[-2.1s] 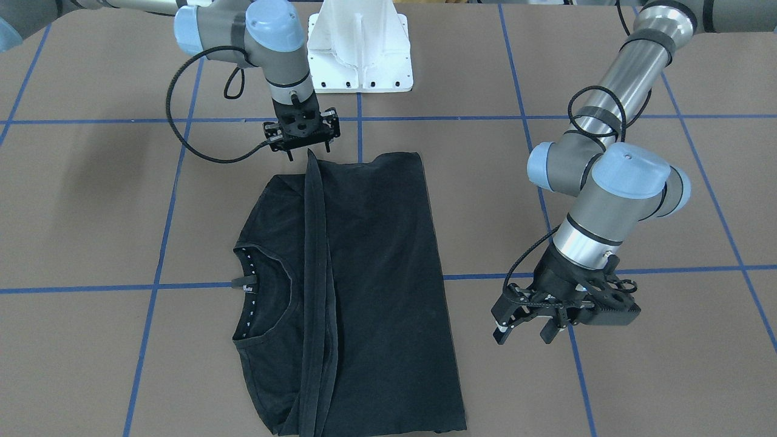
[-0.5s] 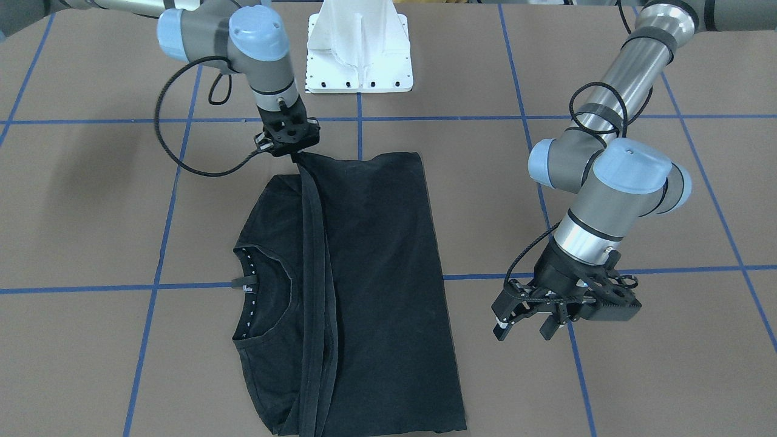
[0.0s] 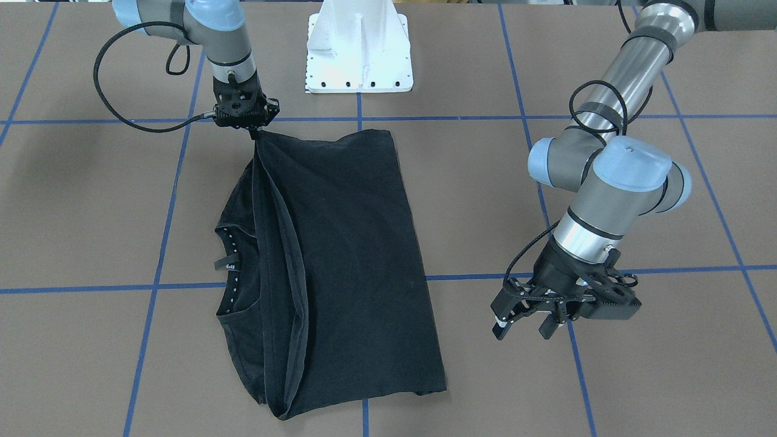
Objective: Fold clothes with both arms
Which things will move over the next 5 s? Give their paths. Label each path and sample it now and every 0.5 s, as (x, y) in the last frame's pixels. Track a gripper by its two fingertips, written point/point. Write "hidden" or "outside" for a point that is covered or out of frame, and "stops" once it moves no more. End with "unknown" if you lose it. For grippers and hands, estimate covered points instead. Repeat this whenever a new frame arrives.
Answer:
robot's left gripper: (541, 337)/(498, 337) (540, 337)/(497, 337) (540, 336)/(497, 336) (540, 336)/(497, 336) (541, 336)/(498, 336) (541, 337)/(498, 336) (541, 336)/(498, 336) (541, 336)/(498, 336) (541, 335)/(498, 335) (516, 281)/(482, 282) (450, 181)/(424, 180)
robot's right gripper: (257, 137)/(254, 138) (270, 135)/(240, 136) (277, 153)/(245, 139) (270, 168)/(249, 149) (271, 172)/(252, 154) (270, 176)/(252, 158) (267, 176)/(253, 163) (260, 172)/(259, 171) (260, 169)/(259, 169) (261, 160)/(260, 159) (260, 158)/(259, 157)

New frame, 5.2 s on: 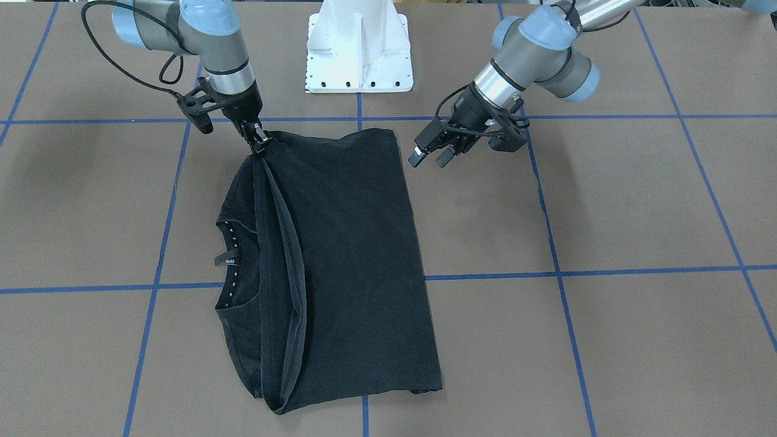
black T-shirt: (329, 269) (329, 268) (329, 267) (329, 267) (329, 265) (327, 250) (326, 245) (326, 269) (327, 289) (327, 297) (325, 300)
robot's left gripper: (431, 162)/(406, 162) (408, 140)/(384, 141) (404, 138)/(384, 139) (399, 138)/(384, 138) (390, 137)/(390, 137) (390, 122)/(390, 122) (388, 102)/(388, 102) (399, 163)/(399, 163) (424, 240)/(423, 240) (435, 304)/(434, 304) (480, 361)/(461, 371)
robot's right gripper: (261, 157)/(260, 156) (264, 152)/(263, 151) (265, 152)/(264, 151) (265, 152)/(264, 151) (265, 152)/(264, 151) (263, 149)/(262, 148) (250, 130)/(249, 129) (240, 187)/(239, 186) (244, 270)/(243, 269) (247, 327)/(247, 326) (264, 386)/(246, 357)

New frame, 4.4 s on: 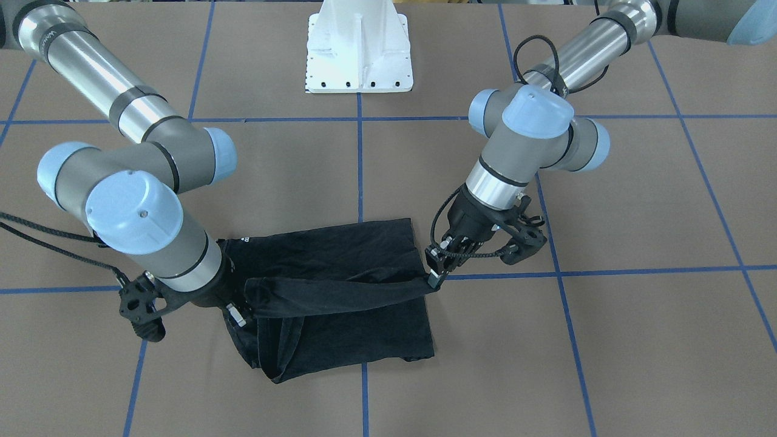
robot's left gripper: (433, 290)/(432, 290) (470, 356)/(456, 363) (495, 360)/(458, 375) (540, 340)/(494, 339) (695, 320)/(642, 306) outside outside outside outside outside outside
robot's right gripper: (247, 316)/(246, 315) (261, 378)/(247, 356) (257, 406)/(229, 362) (168, 405)/(129, 373) outside outside outside outside outside outside outside

